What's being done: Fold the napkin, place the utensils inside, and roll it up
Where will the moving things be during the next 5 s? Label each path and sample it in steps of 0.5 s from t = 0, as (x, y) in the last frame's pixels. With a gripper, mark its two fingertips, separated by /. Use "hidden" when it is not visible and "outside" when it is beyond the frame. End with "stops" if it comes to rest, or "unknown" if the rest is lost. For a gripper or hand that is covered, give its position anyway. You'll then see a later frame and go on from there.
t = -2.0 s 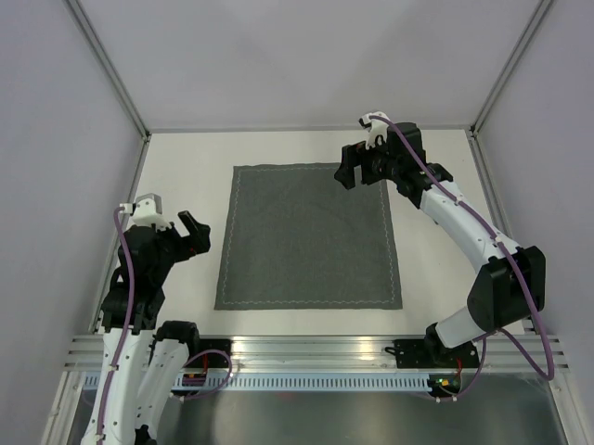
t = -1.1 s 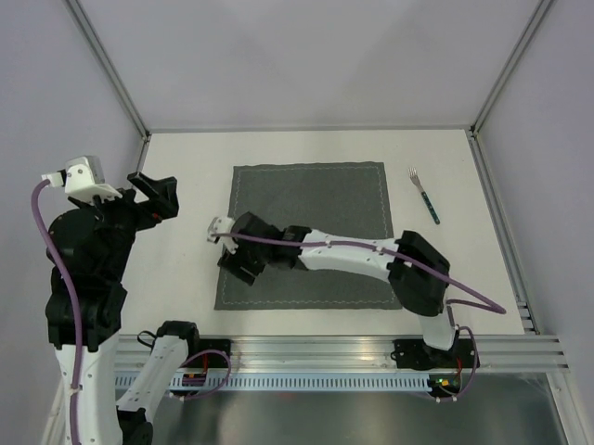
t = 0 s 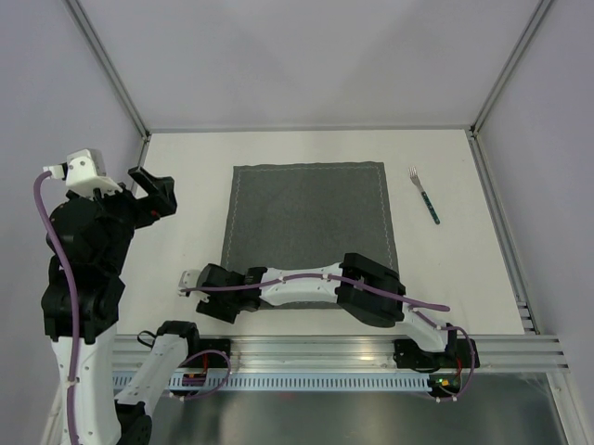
grey cloth napkin: (308, 235) (308, 235) (309, 235) (311, 233) (318, 228) (325, 221) (329, 217) (332, 215) (335, 213) (338, 210) (340, 209)
robot's left gripper: (133, 188)/(170, 177) (137, 194)/(174, 183) (139, 195)/(175, 184) (140, 195)/(176, 184) (148, 192)/(183, 181) (159, 189)/(193, 180) (163, 190)/(197, 180) (166, 192)/(199, 183) stops
robot's right gripper: (222, 314)/(226, 298) (224, 305)/(225, 300) (225, 299)/(225, 299) (227, 275)/(227, 275) (261, 223)/(261, 223) (305, 186)/(305, 186) (328, 174)/(328, 174) (342, 167)/(342, 167) (355, 161)/(355, 161) (368, 156)/(368, 156) (373, 158)/(373, 158)

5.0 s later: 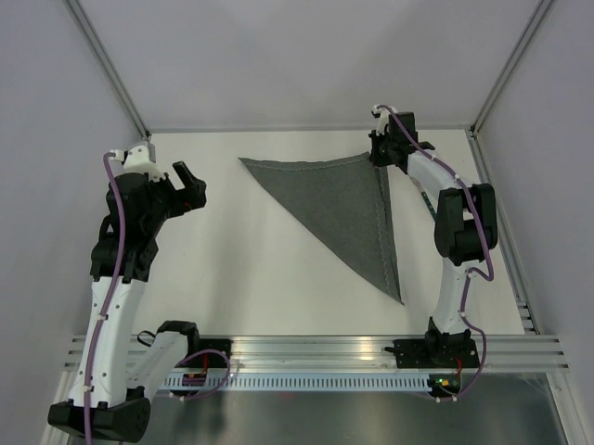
fork with green handle: (424, 196) (424, 196) (424, 196) (424, 196) (424, 196) (424, 196) (424, 196) (422, 195) (417, 191) (353, 184) (322, 204)
robot's left gripper: (170, 191)/(203, 183) (170, 191)/(203, 183) (171, 192)/(203, 183) (171, 192)/(203, 183) (173, 194)/(204, 185) (177, 199)/(209, 192) (180, 202)/(212, 195) stops
robot's right gripper: (373, 158)/(373, 158) (374, 157)/(374, 157) (377, 156)/(377, 156) (378, 156)/(378, 156) (376, 161)/(391, 158) (425, 176)/(439, 175) (420, 193)/(433, 192) (421, 198)/(425, 197) (421, 194)/(421, 194) (358, 184)/(358, 184) (318, 208)/(318, 208)

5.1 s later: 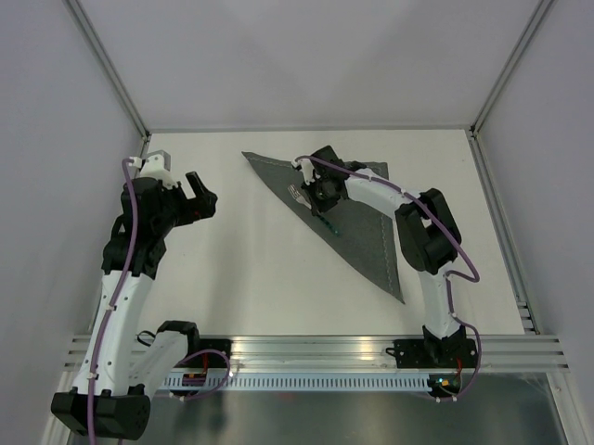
robot's left gripper: (184, 203)/(214, 196) (184, 203)/(215, 196) (184, 203)/(215, 196) (184, 202)/(215, 195) (184, 202)/(215, 195) (186, 202)/(216, 195) (195, 197)/(224, 191) (297, 212)/(324, 227) (345, 246)/(364, 272) (276, 192)/(309, 198) (242, 189)/(276, 189)
robot's right gripper: (316, 211)/(316, 211) (311, 207)/(311, 207) (309, 211)/(309, 211) (306, 213)/(306, 213) (306, 213)/(306, 213) (307, 215)/(308, 214) (303, 213)/(314, 206) (397, 151)/(412, 151) (411, 179)/(424, 180) (342, 206)/(350, 202) (306, 221)/(312, 215)

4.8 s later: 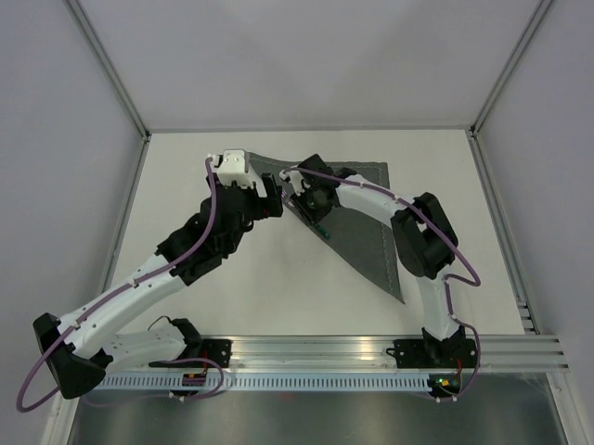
robot's left gripper: (246, 186)/(280, 186) (241, 190)/(275, 189) (243, 190)/(277, 191) (246, 192)/(280, 193) (247, 192)/(281, 193) (250, 193)/(283, 195) (253, 194)/(286, 196) (321, 217)/(348, 238) (368, 277)/(378, 309) (391, 290)/(397, 315) (398, 295)/(401, 310)
robot's right gripper: (309, 223)/(314, 217) (308, 217)/(313, 212) (310, 219)/(313, 215) (311, 217)/(313, 216) (314, 218)/(315, 217) (317, 221)/(318, 220) (314, 223)/(323, 215) (375, 163)/(387, 160) (421, 178)/(434, 179) (425, 180)/(437, 182) (426, 179)/(438, 180)

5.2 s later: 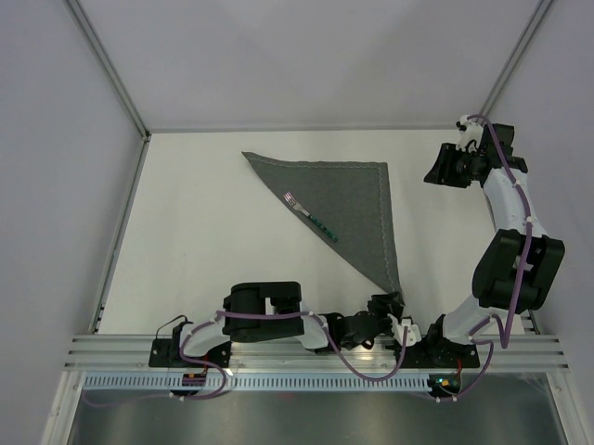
grey cloth napkin: (342, 210) (342, 210) (341, 209) (339, 206) (333, 198) (331, 195) stops
robot's left gripper: (401, 294)/(404, 306) (401, 292)/(404, 303) (406, 298)/(406, 298) (397, 255)/(397, 255) (323, 208)/(323, 208) (302, 200)/(302, 200) (297, 189)/(297, 189) (289, 188)/(294, 188) (256, 177)/(269, 173) (245, 164)/(257, 158) (253, 164)/(255, 162)
robot's right gripper: (426, 179)/(438, 180) (426, 179)/(437, 181) (426, 179)/(436, 181) (425, 179)/(436, 181) (425, 179)/(435, 181) (424, 179)/(434, 181) (422, 179)/(432, 181) (421, 180)/(431, 181) (420, 180)/(430, 181) (417, 182)/(426, 183) (416, 182)/(424, 183)

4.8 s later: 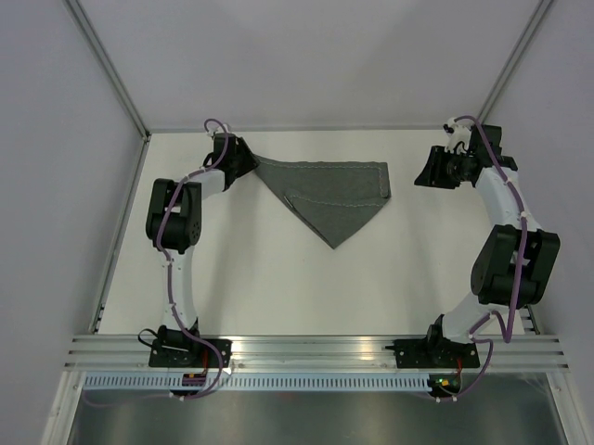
robot's left gripper: (249, 166)/(258, 161) (250, 172)/(250, 172) (235, 174)/(235, 174) (284, 183)/(284, 183) (317, 213)/(317, 213) (327, 224)/(327, 224) (330, 231)/(334, 236) (334, 225)/(341, 234) (255, 157)/(272, 156) (239, 161)/(257, 158) (241, 167)/(258, 164)
robot's right gripper: (416, 182)/(425, 183) (412, 182)/(420, 183) (387, 190)/(395, 189) (376, 195)/(384, 193) (374, 196)/(382, 194) (373, 197)/(381, 194) (372, 198)/(380, 196) (372, 199)/(380, 196) (333, 210)/(345, 199) (308, 235)/(318, 218) (311, 240)/(319, 222)

